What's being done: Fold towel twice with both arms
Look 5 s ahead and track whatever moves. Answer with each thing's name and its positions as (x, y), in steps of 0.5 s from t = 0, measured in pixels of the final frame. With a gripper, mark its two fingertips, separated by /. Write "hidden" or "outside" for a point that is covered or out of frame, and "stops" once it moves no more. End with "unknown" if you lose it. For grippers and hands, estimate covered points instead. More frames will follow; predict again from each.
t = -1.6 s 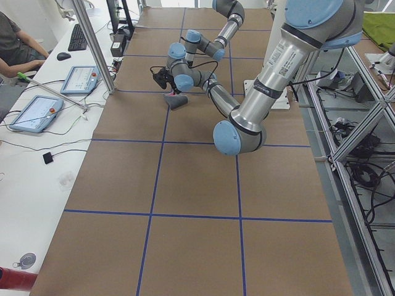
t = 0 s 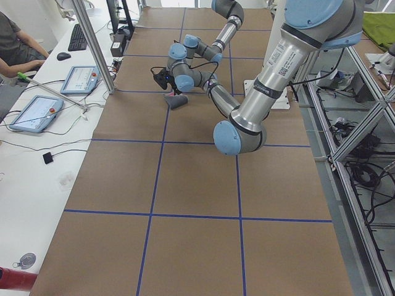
robot's right gripper: (176, 93)/(179, 90) (174, 94)/(178, 92) (175, 95)/(179, 92) (175, 95)/(179, 93) (176, 96)/(179, 94) (178, 95)/(178, 95) (177, 92)/(177, 92) (178, 89)/(178, 89) (179, 88)/(179, 88) (177, 86)/(177, 86) (175, 84)/(175, 84)

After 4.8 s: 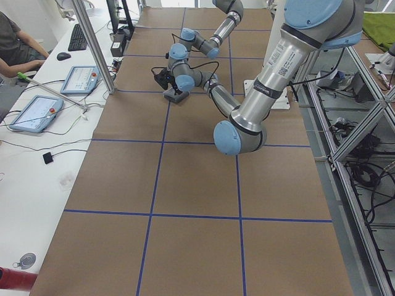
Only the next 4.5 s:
robot's left gripper: (175, 94)/(165, 84) (175, 94)/(165, 84) (175, 93)/(165, 83) (175, 97)/(165, 85) (180, 136)/(178, 121) (177, 184)/(185, 167) (184, 199)/(190, 179) (185, 199)/(189, 178) (185, 197)/(188, 176) (183, 196)/(185, 175)
robot's right gripper: (176, 84)/(176, 84) (174, 83)/(174, 83) (171, 84)/(175, 82) (169, 66)/(175, 63) (174, 41)/(176, 37) (183, 21)/(183, 17) (185, 12)/(185, 7) (186, 9)/(185, 4) stops

